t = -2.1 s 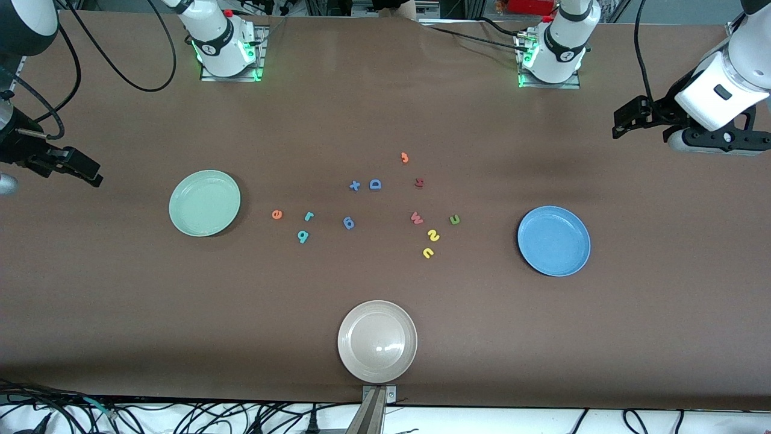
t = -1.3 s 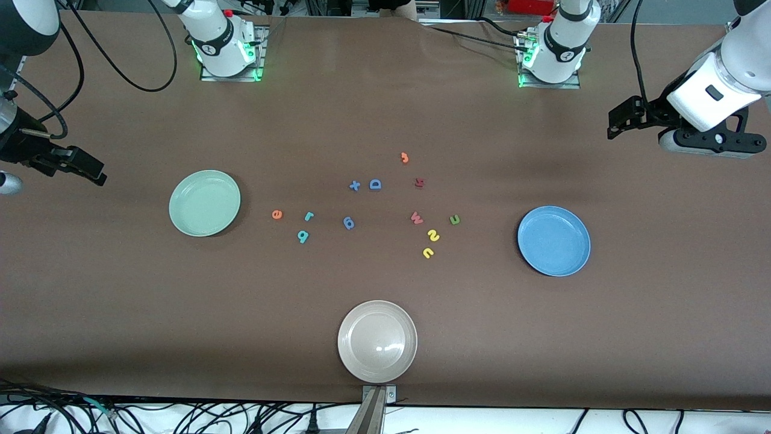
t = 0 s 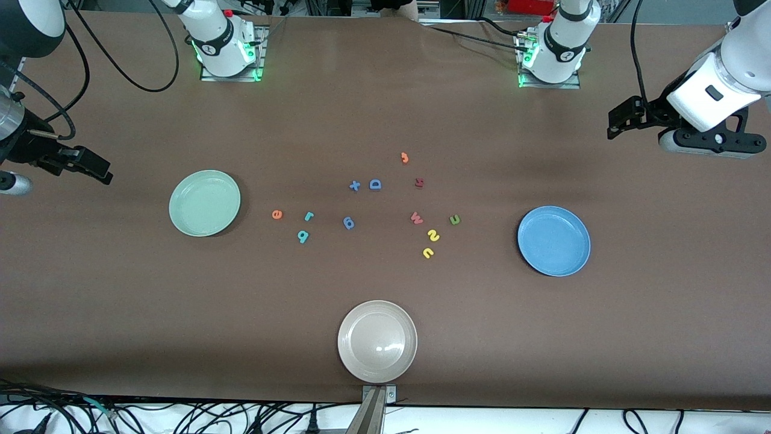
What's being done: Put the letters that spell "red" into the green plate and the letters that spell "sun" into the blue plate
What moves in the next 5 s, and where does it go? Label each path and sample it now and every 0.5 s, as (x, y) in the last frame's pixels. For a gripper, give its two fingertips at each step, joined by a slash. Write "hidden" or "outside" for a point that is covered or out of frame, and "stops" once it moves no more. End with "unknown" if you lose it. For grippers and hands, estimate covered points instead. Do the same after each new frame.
robot's left gripper: (608, 135)/(655, 140) (608, 135)/(655, 140) (608, 136)/(655, 140) (608, 136)/(655, 140) (608, 136)/(655, 140) (608, 136)/(655, 140) (608, 136)/(655, 140) (608, 136)/(655, 140) (608, 136)/(655, 140) (596, 137)/(642, 142) (581, 151)/(624, 157)
robot's right gripper: (64, 172)/(109, 180) (67, 173)/(111, 182) (74, 178)/(117, 186) (74, 178)/(117, 186) (74, 178)/(117, 186) (74, 178)/(117, 186) (74, 178)/(117, 186) (74, 178)/(117, 186) (74, 178)/(117, 186) (94, 177)/(137, 185) (144, 181)/(184, 192)

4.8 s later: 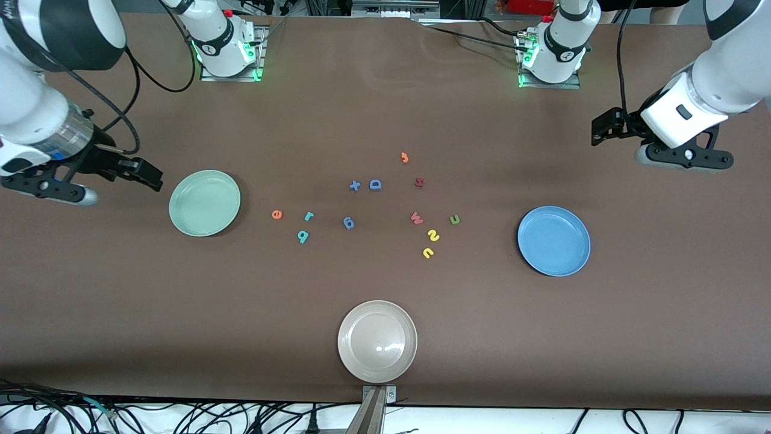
robot's left gripper: (592, 142)/(637, 148) (554, 172)/(596, 180) (486, 212)/(520, 223) (451, 231)/(483, 242) (430, 231)/(459, 241) (425, 228)/(455, 237) (425, 229)/(454, 237) (425, 230)/(454, 237) (427, 231)/(442, 235) (429, 232)/(442, 235) (452, 235)/(466, 238)
robot's right gripper: (118, 178)/(159, 187) (177, 186)/(215, 197) (229, 202)/(263, 212) (248, 200)/(278, 211) (265, 205)/(292, 216) (267, 203)/(294, 213) (263, 203)/(287, 211) (265, 205)/(287, 212) (268, 206)/(285, 212) stops

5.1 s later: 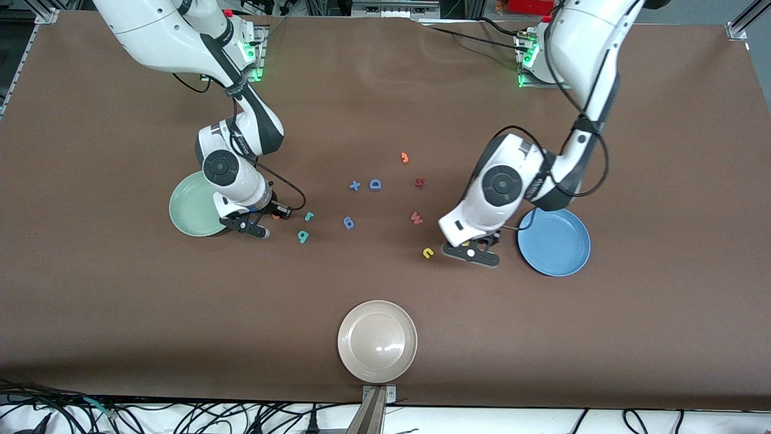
orange letter e: (277, 215) (277, 215) hidden hidden (206, 192) (207, 192) hidden hidden hidden (207, 192) (207, 192)
robot's left gripper: (457, 236)/(471, 239) (522, 242)/(535, 249) (547, 239)/(560, 246) (537, 235)/(560, 248) (487, 224)/(516, 240) (448, 219)/(479, 225) (438, 222)/(469, 222) (441, 221)/(471, 217) (443, 219)/(468, 215) (448, 218)/(458, 217) (451, 219)/(459, 217)
robot's right gripper: (271, 212)/(285, 216) (274, 213)/(282, 216) (260, 207)/(269, 210) (214, 199)/(224, 202) (202, 189)/(211, 192) (194, 188)/(212, 192) (194, 201)/(224, 209) (219, 219)/(249, 231) (264, 233)/(290, 250) (286, 234)/(312, 250) (291, 229)/(315, 245)

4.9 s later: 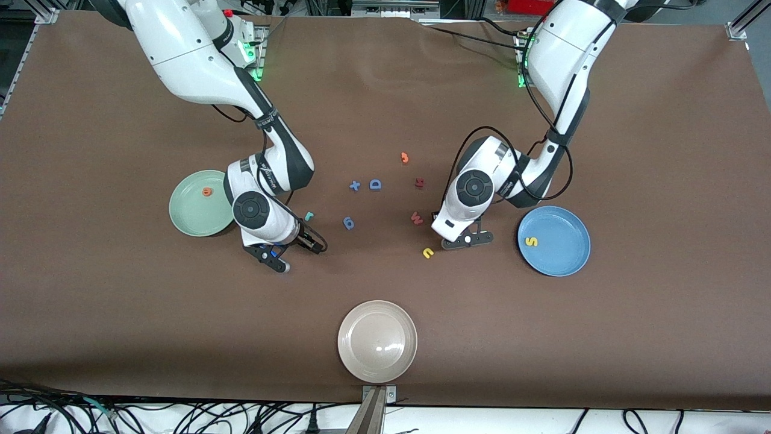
robot's left gripper: (449, 218)/(458, 217) (484, 220)/(493, 219) (532, 225)/(541, 226) (553, 224)/(563, 227) (535, 222)/(565, 233) (473, 215)/(506, 220) (442, 242)/(474, 242) (419, 249)/(450, 252) (419, 251)/(449, 255) (423, 252)/(440, 254) (424, 251)/(434, 253)
robot's right gripper: (290, 230)/(315, 246) (295, 232)/(313, 243) (300, 236)/(309, 242) (293, 232)/(300, 237) (234, 216)/(244, 220) (185, 209)/(195, 211) (184, 210)/(193, 211) (180, 209)/(198, 212) (183, 202)/(213, 210) (235, 202)/(264, 214) (278, 208)/(304, 223)

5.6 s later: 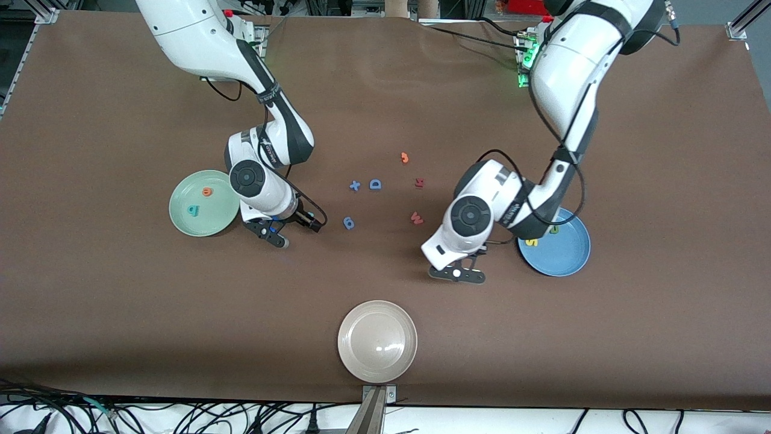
teal letter r: (308, 216) hidden hidden hidden hidden hidden hidden hidden hidden (220, 205) (220, 205)
robot's left gripper: (449, 248)/(460, 249) (519, 250)/(530, 253) (559, 247)/(569, 251) (549, 245)/(571, 252) (540, 243)/(572, 254) (538, 201)/(575, 214) (600, 178)/(648, 186) (626, 172)/(675, 176) (611, 150)/(660, 156) (601, 148)/(650, 154) (604, 148)/(653, 155)
robot's right gripper: (292, 212)/(315, 226) (297, 212)/(319, 226) (302, 215)/(315, 224) (307, 219)/(309, 221) (272, 210)/(275, 212) (212, 205)/(216, 206) (212, 209)/(215, 209) (215, 207)/(220, 209) (203, 202)/(228, 209) (151, 179)/(185, 188) (108, 159)/(146, 166)

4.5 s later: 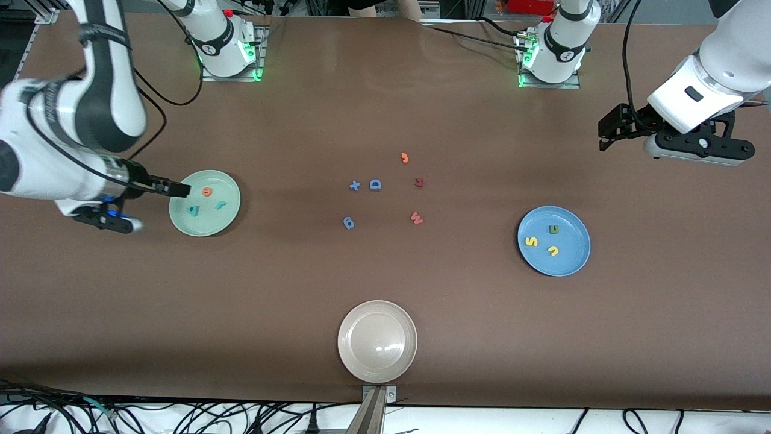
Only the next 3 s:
robot's left gripper: (601, 148)/(650, 154) (604, 148)/(653, 155) (603, 148)/(652, 155) (606, 149)/(655, 155) (609, 149)/(658, 155) (610, 149)/(659, 155) (620, 151)/(669, 156)
robot's right gripper: (155, 181)/(189, 190) (110, 160)/(148, 167) (75, 153)/(120, 158) (51, 161)/(99, 167) (52, 164)/(100, 169) (56, 165)/(104, 171) (59, 165)/(107, 171)

